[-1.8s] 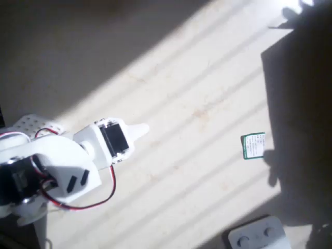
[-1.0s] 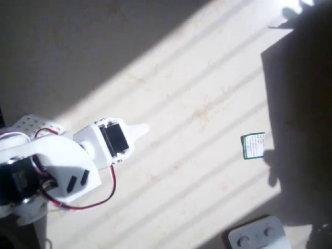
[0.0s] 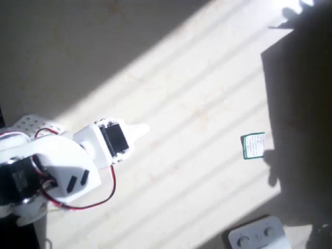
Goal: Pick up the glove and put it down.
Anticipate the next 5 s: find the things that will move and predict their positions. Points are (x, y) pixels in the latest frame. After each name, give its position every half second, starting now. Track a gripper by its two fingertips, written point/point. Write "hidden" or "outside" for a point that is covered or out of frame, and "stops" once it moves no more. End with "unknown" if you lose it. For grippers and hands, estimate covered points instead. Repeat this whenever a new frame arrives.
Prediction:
gripper: (144, 130)/(144, 130) (144, 130)/(144, 130) (145, 130)/(145, 130) (164, 132)/(164, 132) (241, 22)/(241, 22) outside outside outside outside outside outside

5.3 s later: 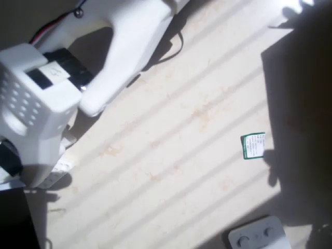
off-white knit glove: hidden hidden (314, 129) (298, 182) (285, 175) (284, 173) (283, 171) stops
gripper: outside (305, 15)/(310, 12) (304, 161)/(308, 161) (277, 189)/(280, 189) (264, 181)/(268, 181) (261, 175)/(265, 175) (251, 173)/(272, 173) (264, 178)/(301, 179) (274, 100)/(318, 83) (265, 89)/(302, 75) (276, 86)/(276, 86)

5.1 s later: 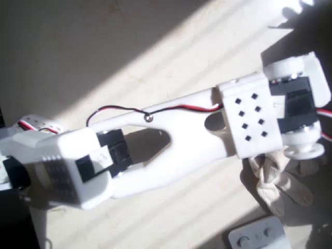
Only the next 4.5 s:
gripper: (276, 86)/(276, 86) (276, 86)/(276, 86) (287, 89)/(288, 89) (264, 113)/(265, 113) (224, 127)/(224, 127) (184, 131)/(184, 131) (172, 129)/(172, 129) (145, 134)/(145, 134) (141, 134)/(141, 133) (139, 133)/(139, 133)

